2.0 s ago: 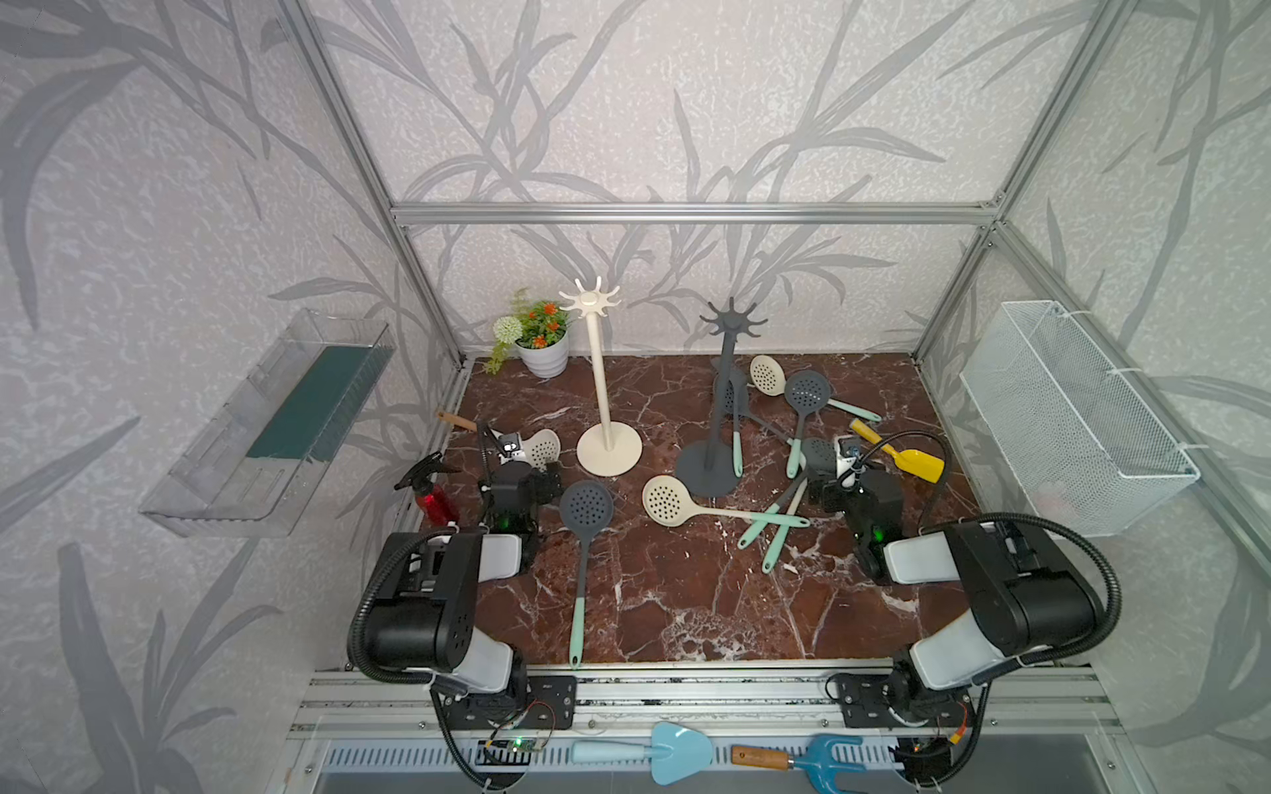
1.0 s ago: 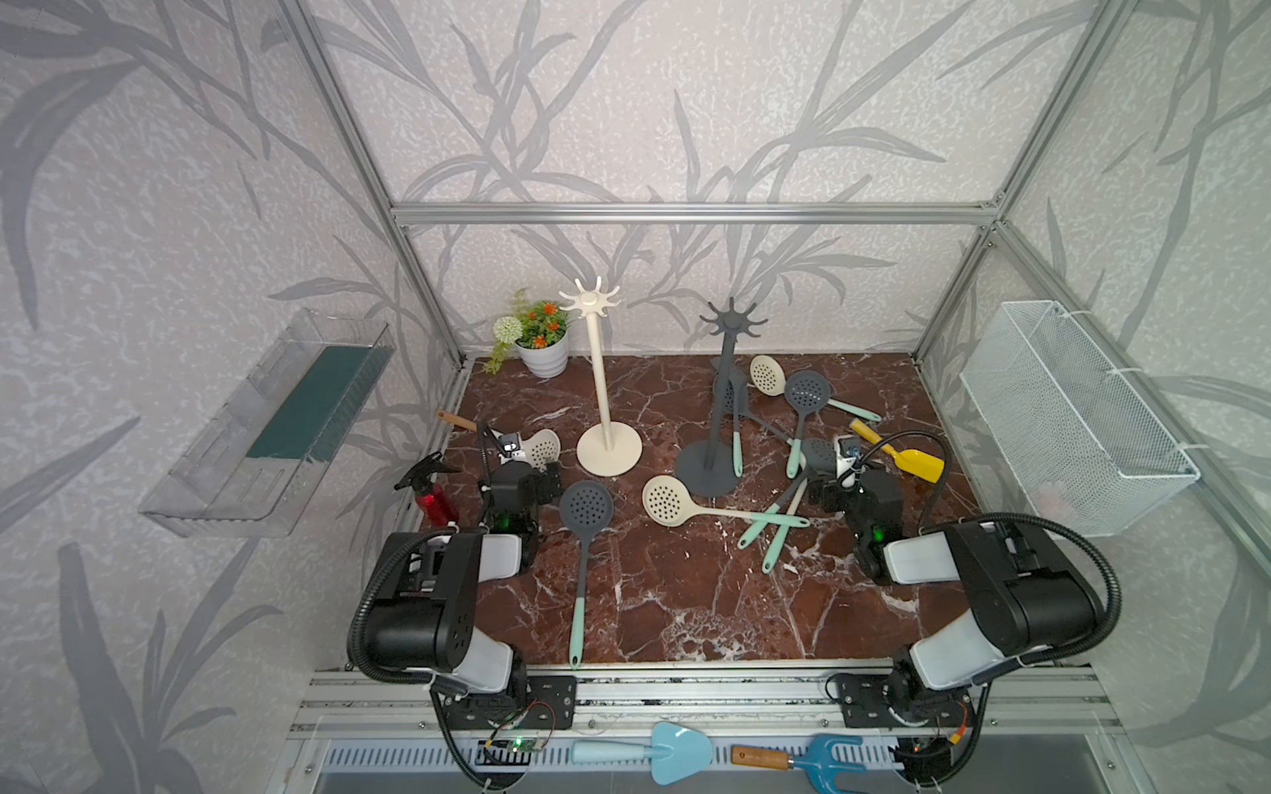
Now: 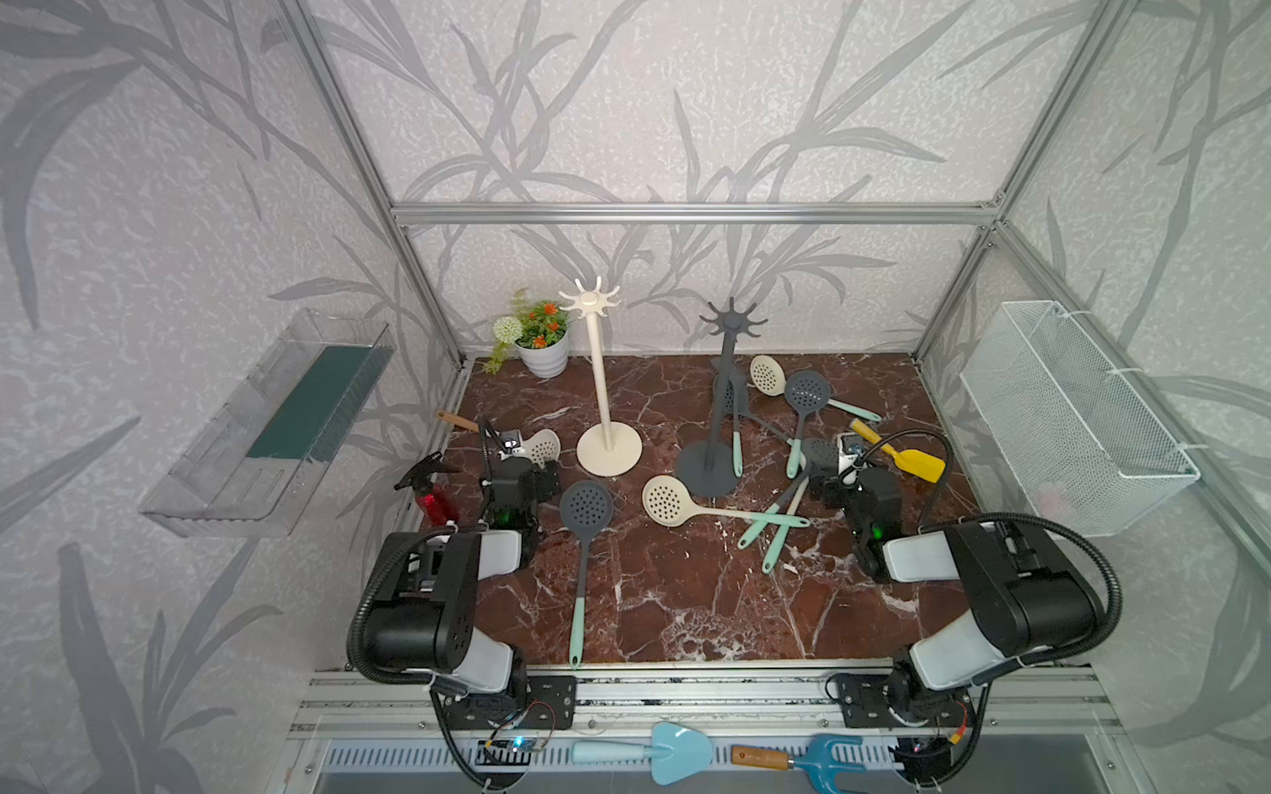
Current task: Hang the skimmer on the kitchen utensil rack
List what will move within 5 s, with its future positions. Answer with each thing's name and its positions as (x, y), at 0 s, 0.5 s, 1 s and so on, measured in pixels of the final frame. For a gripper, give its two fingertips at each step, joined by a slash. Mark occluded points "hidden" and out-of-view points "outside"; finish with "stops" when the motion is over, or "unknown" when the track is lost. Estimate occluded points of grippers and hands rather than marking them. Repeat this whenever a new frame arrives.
robot's left gripper: (500, 467)/(545, 459) (506, 447)/(552, 438) (516, 465)/(562, 454) (558, 489)/(601, 483) (587, 497)/(629, 505) (604, 505)/(643, 523) (605, 508)/(644, 524) (606, 509)/(645, 525) stops
robot's right gripper: (815, 463)/(861, 458) (820, 455)/(870, 451) (836, 441)/(886, 447) (811, 457)/(855, 464) (799, 479)/(835, 488) (799, 493)/(825, 505) (792, 507)/(812, 522) (800, 528)/(814, 549) (793, 521)/(802, 543) (798, 509)/(802, 526) (806, 498)/(808, 503)

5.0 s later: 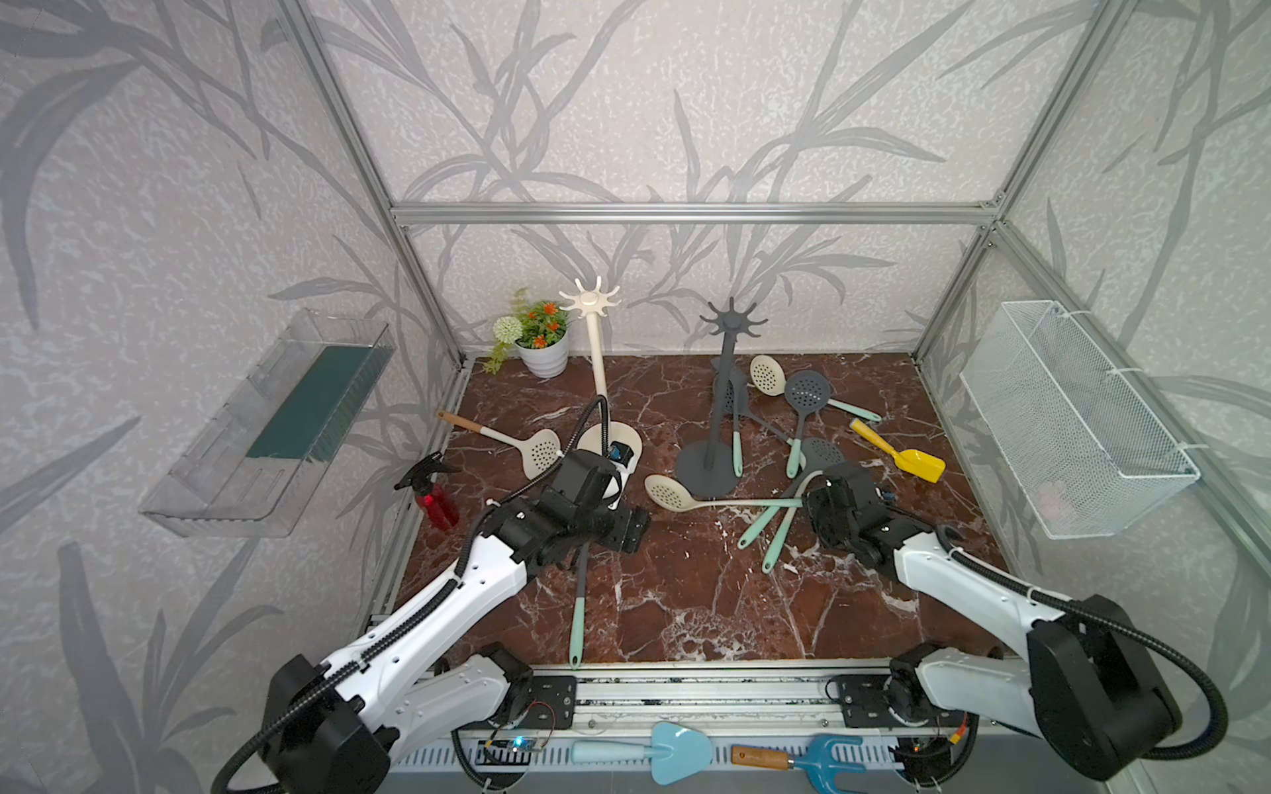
cream skimmer with mint handle: (717, 500) (728, 503) (736, 504) (742, 504) (740, 513) (732, 518) (726, 516) (680, 502) (593, 471) (565, 443) (553, 417)
robot's left gripper: (615, 506)/(653, 522) (617, 501)/(654, 519) (645, 496)/(677, 520) (703, 498)/(730, 525) (732, 490)/(758, 515) (743, 491)/(760, 508) (750, 499)/(751, 501) (696, 483)/(698, 484) (601, 456)/(603, 456) (607, 465)/(608, 466) (570, 426)/(570, 426)
robot's right gripper: (806, 499)/(808, 503) (818, 474)/(820, 477) (802, 439)/(805, 440) (789, 437)/(792, 437) (792, 446)/(795, 446) (784, 446)/(788, 446) (775, 444)/(778, 444) (760, 442)/(785, 435) (745, 460)/(769, 447) (710, 478)/(727, 458) (706, 483)/(722, 459)

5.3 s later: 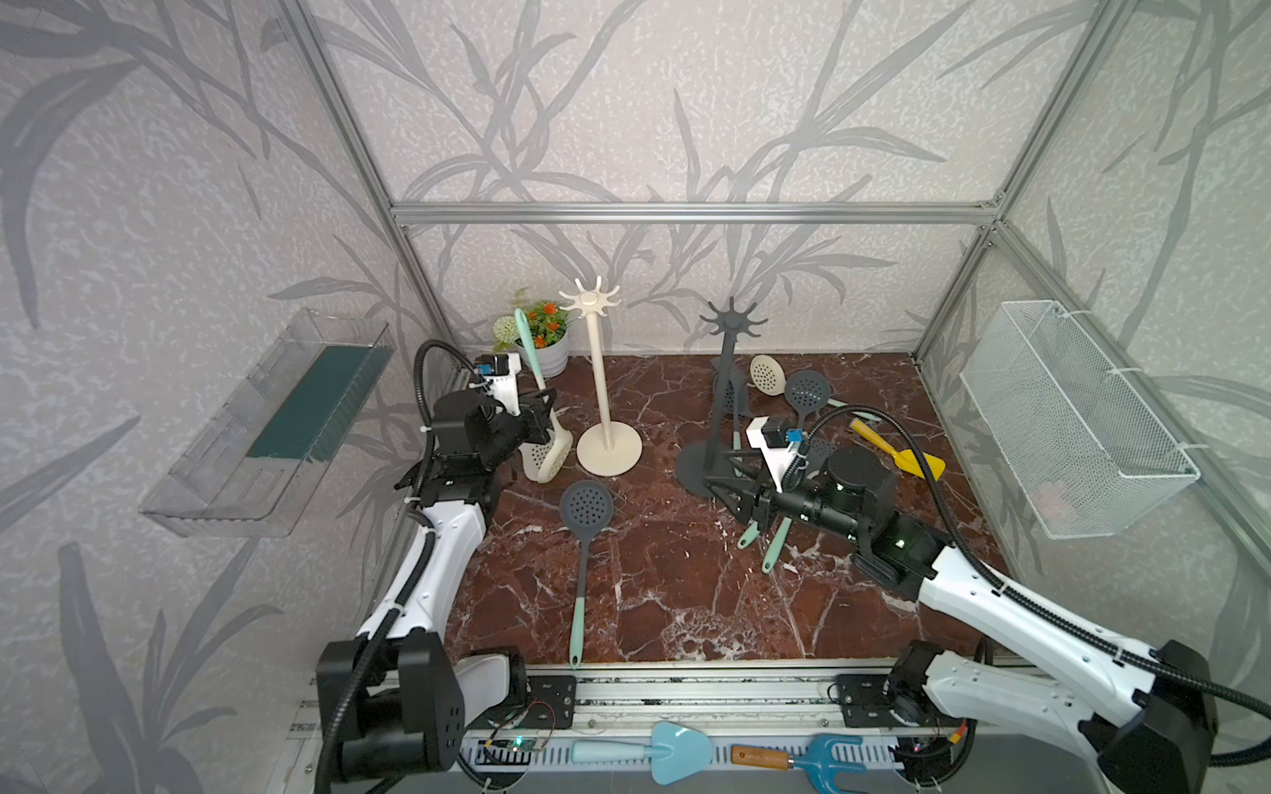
cream skimmer with mint handle: (546, 401) (550, 373) (554, 356) stops
robot's left gripper: (555, 390)/(556, 390) (560, 366)/(561, 367) (565, 347)/(566, 347) stops

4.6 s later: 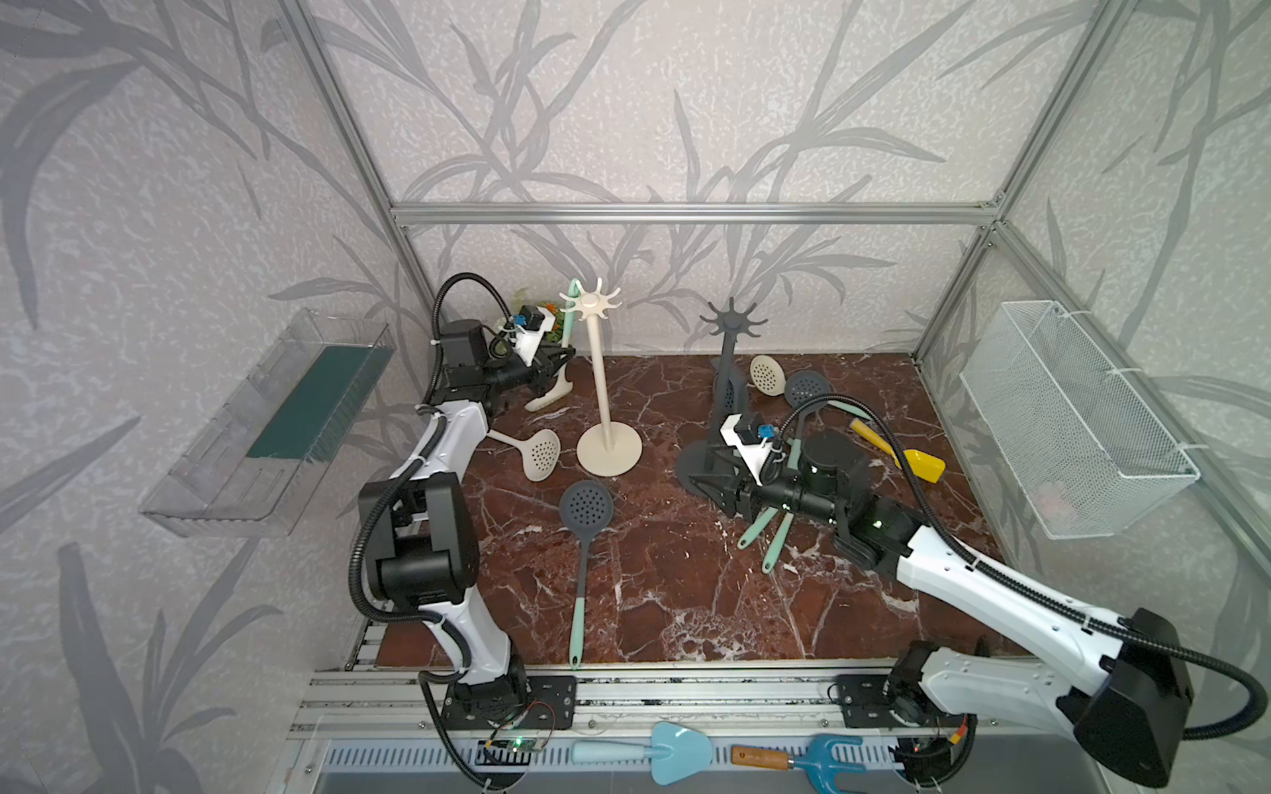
robot's left gripper: (574, 350)/(575, 350) (573, 343)/(573, 344) (573, 344)/(573, 345) (572, 342)/(572, 343) (567, 341)/(568, 341) (565, 340)/(565, 340) (564, 359)/(578, 370) (555, 378)/(582, 388) (550, 458)/(578, 456) (551, 519)/(573, 513) (568, 540)/(590, 536)
robot's right gripper: (691, 479)/(707, 453) (690, 480)/(706, 453) (690, 480)/(706, 453) (689, 479)/(706, 452) (688, 478)/(705, 452) (689, 480)/(706, 454) (696, 483)/(719, 454) (717, 484)/(746, 460) (729, 497)/(759, 480) (713, 527)/(743, 512) (709, 525)/(739, 512)

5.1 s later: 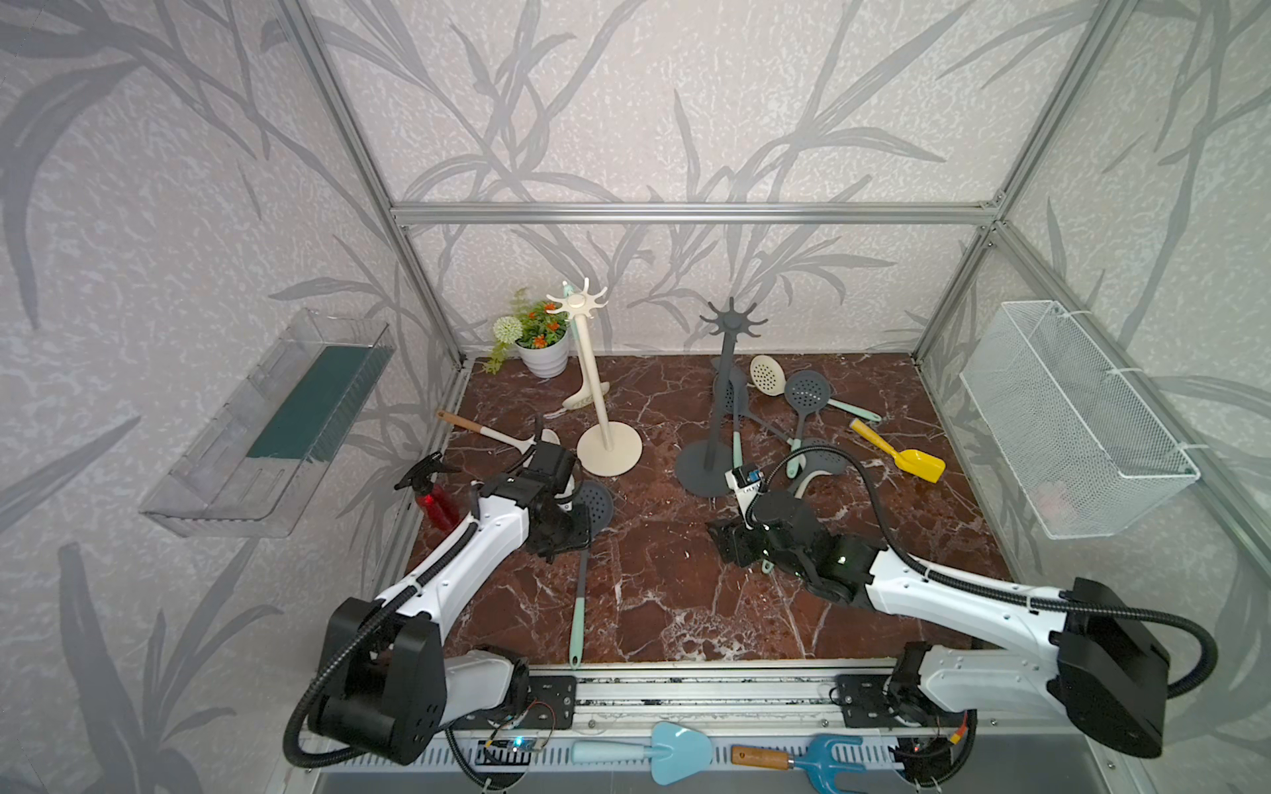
dark grey skimmer with mint handle: (582, 558) (582, 558) (602, 560) (661, 554) (649, 554) (649, 554) (649, 554) (646, 554) (653, 551) stops
robot's left gripper: (571, 544)/(593, 540) (584, 566)/(607, 564) (606, 576)/(619, 575) (663, 556)/(680, 558) (638, 568)/(662, 570) (623, 558)/(650, 564) (599, 517)/(628, 518) (591, 504)/(620, 505) (588, 507)/(617, 509) (593, 507)/(621, 510) (600, 508)/(627, 513)
robot's right gripper: (708, 525)/(738, 511) (711, 510)/(740, 497) (720, 500)/(749, 488) (733, 503)/(762, 491) (736, 516)/(765, 503) (722, 547)/(750, 528) (690, 606)/(717, 580) (656, 632)/(683, 602) (668, 626)/(694, 602) (687, 611)/(712, 588) (681, 597)/(690, 588)

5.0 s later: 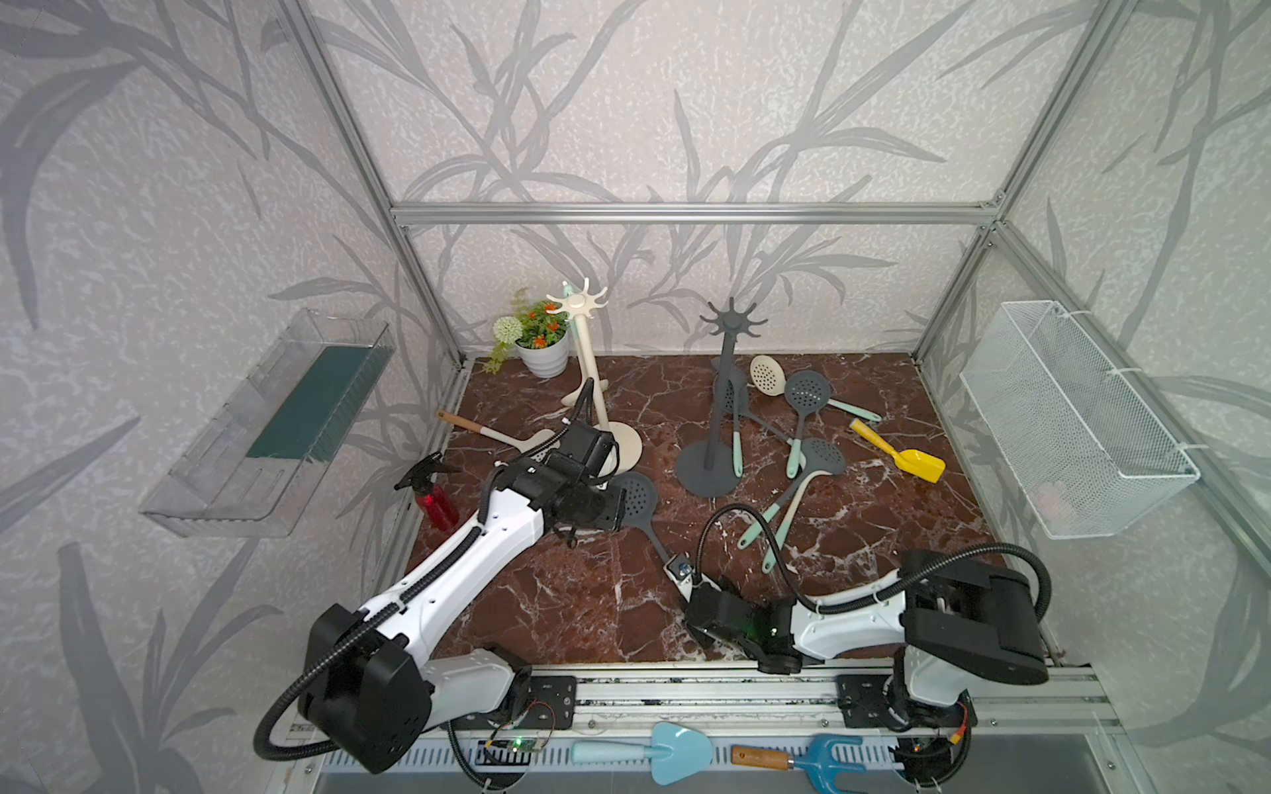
robot's left gripper: (600, 508)/(627, 513) (623, 517)/(648, 528) (640, 511)/(655, 540) (650, 521)/(658, 553) (653, 520)/(661, 553) (661, 531)/(667, 564) (673, 530)/(675, 562) (670, 526)/(670, 556) (672, 531)/(672, 559) (663, 512)/(677, 532) (648, 559)/(668, 553)
robot's right gripper: (681, 597)/(690, 588) (695, 601)/(701, 593) (704, 579)/(706, 577) (707, 586)/(716, 576) (705, 608)/(721, 590) stops

